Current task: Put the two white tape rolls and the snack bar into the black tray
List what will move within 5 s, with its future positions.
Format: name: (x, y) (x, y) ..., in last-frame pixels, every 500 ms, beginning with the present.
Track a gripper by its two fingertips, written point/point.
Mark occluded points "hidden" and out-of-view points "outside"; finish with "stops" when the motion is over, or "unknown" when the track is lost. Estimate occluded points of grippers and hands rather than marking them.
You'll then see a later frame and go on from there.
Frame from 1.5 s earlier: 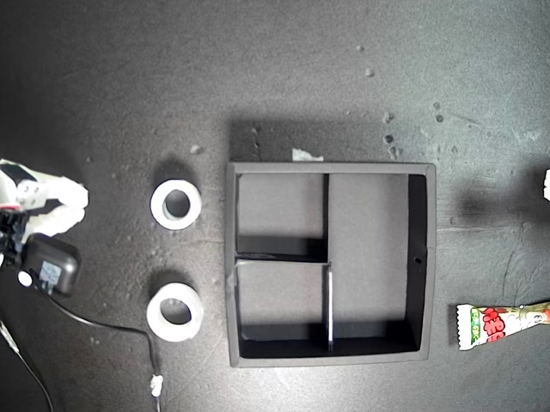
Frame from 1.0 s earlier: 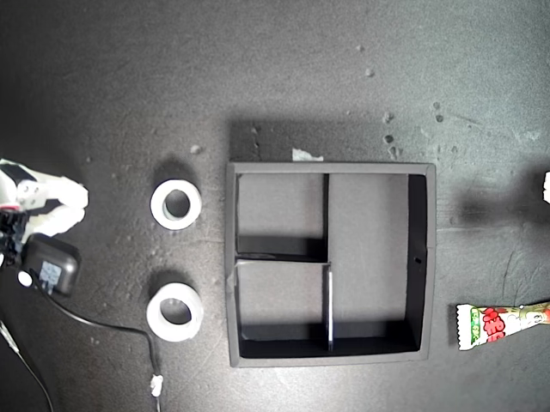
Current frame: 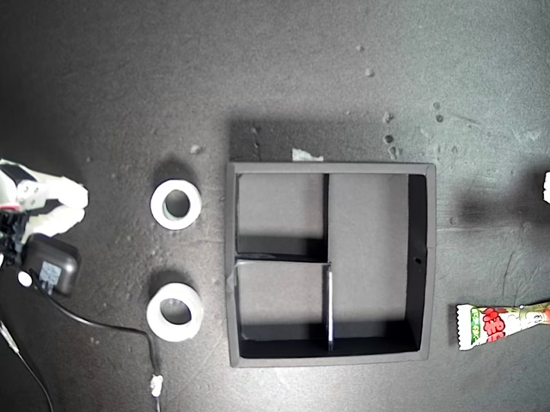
small white tape roll: (176, 204) (176, 204) (176, 204) (176, 204) (176, 204) (176, 204) (176, 205) (171, 206) (155, 204) (186, 194) (280, 260)
robot's left gripper: (66, 211)/(66, 210) (66, 211)/(66, 210) (66, 211)/(66, 210) (67, 204)/(67, 203) (104, 218)/(104, 217) (127, 214)/(137, 182) (145, 247)/(165, 222) (142, 241)/(161, 219) (146, 219)/(147, 217) (172, 211)/(174, 208) (252, 275)/(255, 273)
robot's right gripper: (542, 193)/(542, 193) (542, 193)/(542, 193) (542, 193)/(542, 193) (543, 182)/(543, 180) (524, 168)/(524, 168) (506, 169)/(506, 168) (506, 175)/(506, 174) (506, 176)/(506, 173) outside (546, 301)/(543, 242) (513, 366)/(497, 316)

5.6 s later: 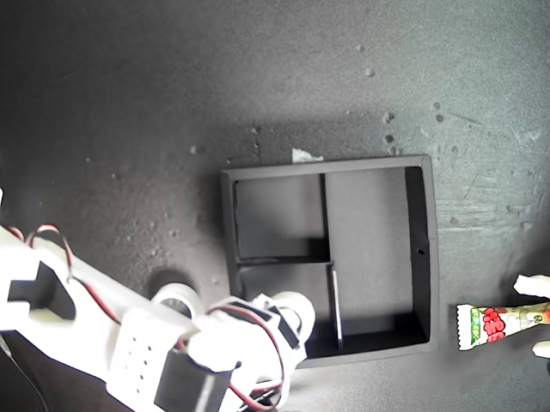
small white tape roll: (288, 318) (281, 300) (279, 296) (279, 296) (279, 296) (279, 296) (279, 296) (279, 296) (279, 296) (280, 296) (285, 287)
large white tape roll: (174, 312) (174, 312) (174, 312) hidden (174, 312) (175, 312) (179, 311) (185, 309) (180, 306) (181, 301) (238, 248)
snack bar in colourful wrapper: (543, 315) (543, 317) (537, 308) (535, 257) (545, 174) (548, 119) (541, 133) (510, 211) (465, 260) (430, 272) (409, 269)
robot's left gripper: (265, 331)/(267, 329) (254, 317)/(266, 307) (276, 323)/(294, 310) (151, 293)/(163, 272) (107, 347)/(117, 324) (132, 366)/(141, 346) (143, 356)/(153, 336) (159, 358)/(171, 338) (166, 329)/(173, 316) (145, 322)/(146, 320) (257, 266)/(259, 264)
robot's right gripper: (538, 358)/(522, 316) (541, 357)/(523, 318) (534, 335)/(533, 331) (501, 263)/(502, 259) (537, 182)/(539, 179) outside (544, 149)/(545, 145) (500, 209)/(500, 205) (441, 298)/(439, 295) (413, 291)/(410, 289) (400, 275)/(398, 273)

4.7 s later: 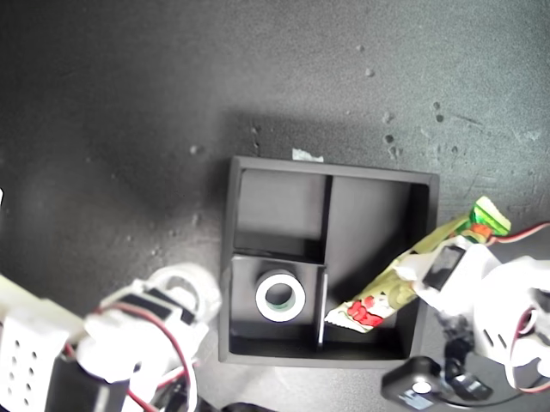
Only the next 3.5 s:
small white tape roll: (280, 296) (288, 281) (289, 274) hidden hidden (288, 274) stops
large white tape roll: (183, 299) (274, 215) (310, 177) stops
snack bar in colourful wrapper: (418, 268) (403, 270) (397, 264) (396, 259) stops
black divided tray: (327, 263) (339, 258) (343, 253) stops
robot's left gripper: (171, 315)/(172, 313) (281, 236)/(283, 234) (281, 193)/(289, 181) (274, 172)/(284, 156) (105, 195)/(105, 194) (61, 217)/(61, 217) (74, 217)/(75, 217) (69, 224)/(69, 223)
robot's right gripper: (405, 281)/(403, 278) (398, 279)/(396, 277) (406, 320)/(361, 281) (430, 295)/(400, 259) outside outside (527, 194)/(527, 194) (541, 187)/(541, 186)

